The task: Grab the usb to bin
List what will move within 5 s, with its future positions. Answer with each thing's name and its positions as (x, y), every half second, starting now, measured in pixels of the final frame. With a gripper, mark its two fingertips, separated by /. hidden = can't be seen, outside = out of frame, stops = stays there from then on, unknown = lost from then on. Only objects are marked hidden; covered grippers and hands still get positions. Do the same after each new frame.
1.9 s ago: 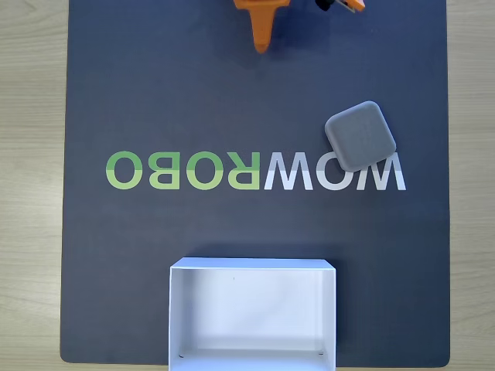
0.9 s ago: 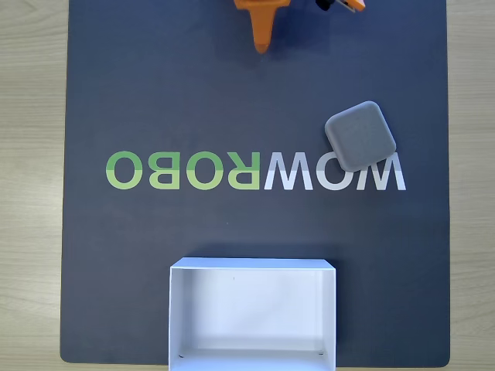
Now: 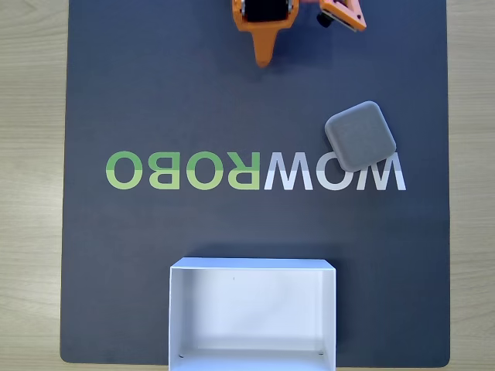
gray rounded square case: (360, 136) (360, 136) (360, 136) (360, 136) (360, 136) (358, 132) (361, 146) (337, 214) (178, 247) (218, 278) (257, 309)
gripper: (262, 63)/(262, 62) (315, 97)/(313, 93) (334, 77)/(298, 24) (333, 81)/(285, 18) (340, 95)/(294, 40) (342, 103)/(304, 58) (345, 108)/(317, 75) (347, 202)/(310, 153) (184, 250)/(178, 190) (250, 344)/(232, 292) (266, 328)/(240, 282)

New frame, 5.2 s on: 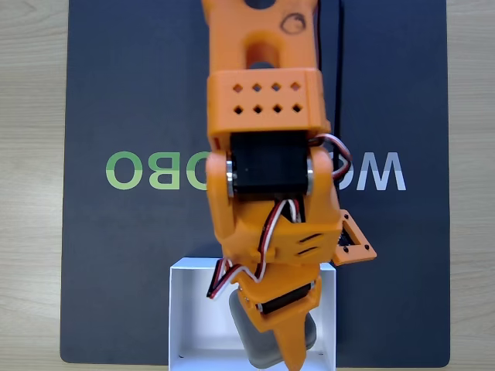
gray rounded square case: (273, 322) (280, 310) (283, 305) stops
gripper: (271, 309)/(245, 264) (270, 280)/(235, 207) (274, 300)/(233, 218) (251, 192)/(247, 179) (248, 44)/(247, 43) stops

